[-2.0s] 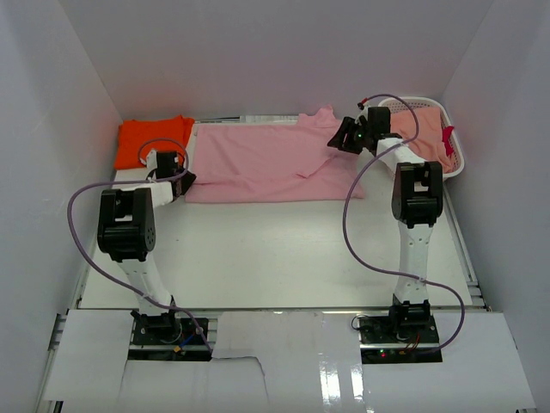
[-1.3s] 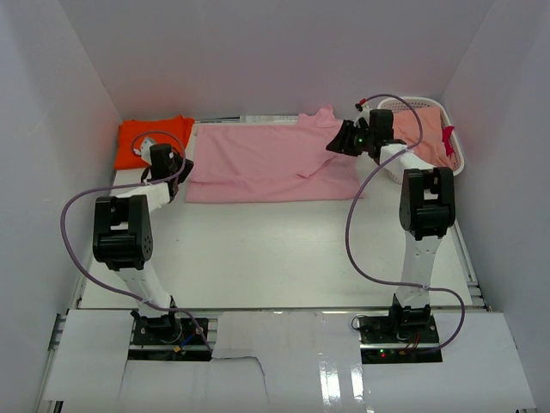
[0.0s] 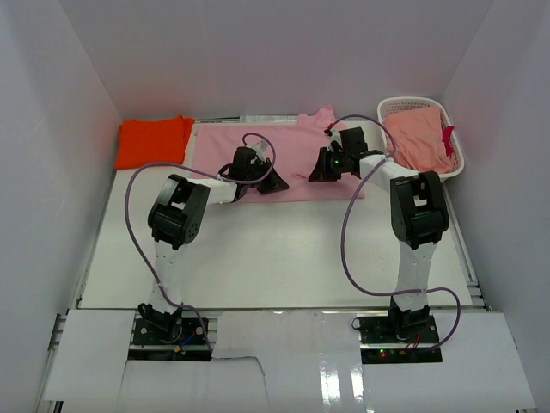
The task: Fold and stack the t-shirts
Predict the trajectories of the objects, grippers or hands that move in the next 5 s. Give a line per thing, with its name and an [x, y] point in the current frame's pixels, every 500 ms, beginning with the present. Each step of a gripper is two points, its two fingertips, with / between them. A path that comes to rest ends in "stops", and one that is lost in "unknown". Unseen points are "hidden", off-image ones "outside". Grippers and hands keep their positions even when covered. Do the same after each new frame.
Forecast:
robot's left gripper: [289, 187]/[289, 187] [293, 187]/[293, 187] [294, 190]/[294, 190] [295, 190]/[295, 190] [296, 190]/[296, 190] [295, 192]/[295, 192] [293, 193]/[293, 193] [264, 147]/[267, 146] [200, 206]/[204, 203] [198, 205]/[201, 202] [188, 207]/[191, 203]
robot's right gripper: [309, 180]/[309, 180] [308, 181]/[308, 181] [308, 180]/[308, 180] [310, 180]/[310, 180] [306, 170]/[306, 170] [300, 158]/[300, 158] [302, 152]/[305, 153] [331, 154]/[350, 160] [341, 194]/[361, 205] [345, 197]/[363, 208] [351, 194]/[367, 206]

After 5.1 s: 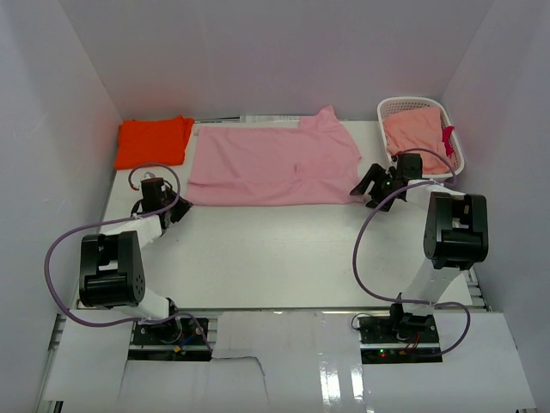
pink t-shirt: [277, 163] [277, 163] [278, 163] [278, 163] [278, 163] [278, 163] [278, 164] [278, 164] [278, 164] [279, 172] [280, 186]
robot's left gripper: [188, 207]/[191, 204] [186, 206]/[189, 203] [185, 209]/[187, 205] [180, 211]/[183, 208] [180, 210]/[185, 204] [183, 209]/[188, 202] [186, 209]/[191, 203] [187, 204]/[191, 198] [189, 202]/[189, 202] [189, 208]/[189, 208] [188, 224]/[188, 224]
robot's right gripper: [352, 193]/[367, 204] [357, 196]/[363, 201] [358, 197]/[365, 203] [362, 201]/[364, 203] [362, 202]/[364, 203] [362, 202]/[364, 203] [362, 202]/[364, 203] [362, 202]/[364, 203] [362, 202]/[364, 203] [363, 212]/[363, 212] [366, 228]/[366, 228]

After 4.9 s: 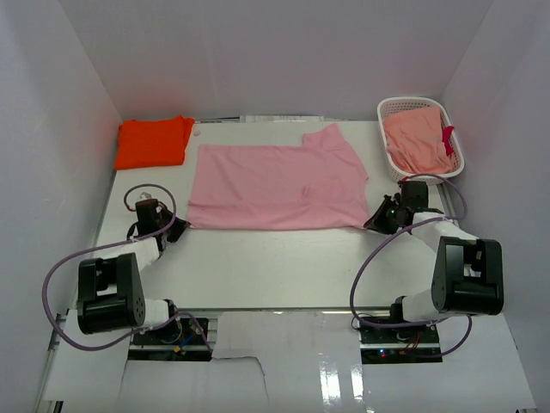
pink t-shirt: [280, 184] [281, 199] [282, 206] stops
robot's left gripper: [189, 223]/[189, 223] [187, 237]/[187, 237] [188, 245]/[188, 245] [183, 250]/[186, 244] [169, 221]/[174, 215] [186, 178]/[197, 165] [193, 151]/[205, 137] [194, 154]/[205, 140] stops
robot's right gripper: [366, 225]/[366, 225] [368, 245]/[368, 245] [367, 255]/[371, 257] [363, 249]/[381, 260] [370, 206]/[390, 215] [355, 162]/[373, 171] [346, 125]/[364, 134] [340, 134]/[355, 142] [336, 136]/[352, 143] [330, 141]/[343, 145] [335, 140]/[345, 143]

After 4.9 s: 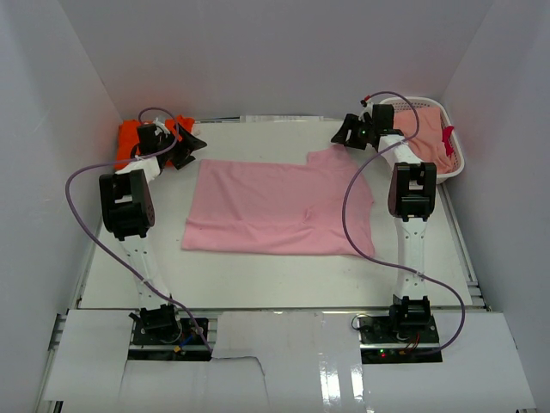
robot's left gripper: [194, 157]/[205, 144] [194, 157]/[205, 145] [194, 157]/[205, 145] [194, 159]/[205, 147] [197, 163]/[205, 154] [201, 161]/[205, 156] [205, 159]/[205, 159] [206, 159]/[206, 159] [203, 160]/[203, 160] [201, 158]/[201, 158] [198, 154]/[198, 154]
robot's right gripper: [333, 140]/[345, 144] [338, 141]/[346, 143] [340, 143]/[344, 145] [342, 145]/[342, 145] [342, 145]/[342, 145] [342, 145]/[342, 145] [342, 145]/[342, 145] [342, 145]/[342, 145] [344, 134]/[344, 134] stops

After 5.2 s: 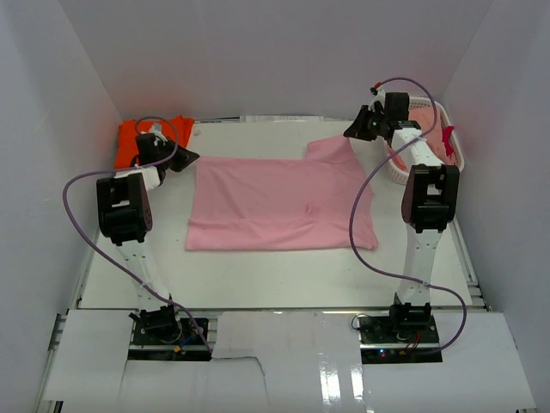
pink t-shirt: [284, 201] [283, 202] [283, 203] [283, 204] [283, 206] [283, 207] [282, 212] [281, 215] [281, 217] stops
robot's left gripper: [197, 155]/[197, 155] [197, 159]/[197, 159] [193, 156]/[193, 156] [194, 165]/[194, 165] [191, 162]/[191, 162] [192, 169]/[192, 169] [189, 174]/[189, 174] [192, 189]/[192, 189] [193, 198]/[193, 198] [192, 207]/[192, 207] [191, 206]/[191, 206]
robot's right gripper: [345, 134]/[345, 134] [346, 138]/[346, 138] [348, 142]/[348, 142] [351, 148]/[351, 148] [352, 149]/[352, 149] [354, 151]/[354, 151] [355, 166]/[355, 166] [358, 180]/[358, 180] [358, 206]/[358, 206] [358, 219]/[358, 219] [357, 222]/[357, 222]

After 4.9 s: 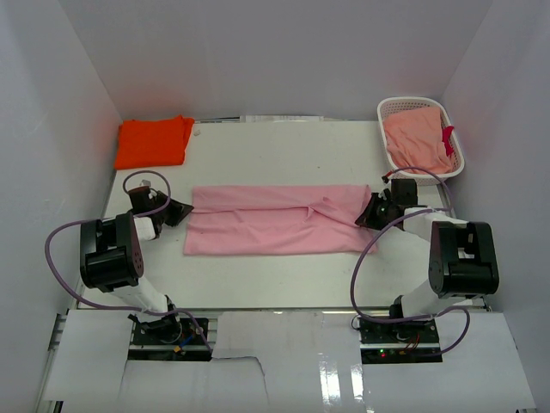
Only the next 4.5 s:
pink t-shirt: [280, 219] [280, 219] [292, 221] stops
robot's left gripper: [192, 207]/[192, 207] [189, 203]/[191, 201] [177, 194]/[184, 185] [199, 174]/[206, 168] [268, 170]/[268, 170] [298, 176]/[298, 176] [310, 190]/[310, 190] [314, 191]/[314, 191] stops
robot's right gripper: [357, 222]/[357, 222] [356, 221]/[358, 222] [356, 218]/[372, 225] [349, 205]/[367, 211] [340, 187]/[354, 189] [332, 197]/[342, 198] [330, 204]/[338, 205] [327, 198]/[334, 199] [328, 198]/[329, 198] [325, 211]/[326, 211]

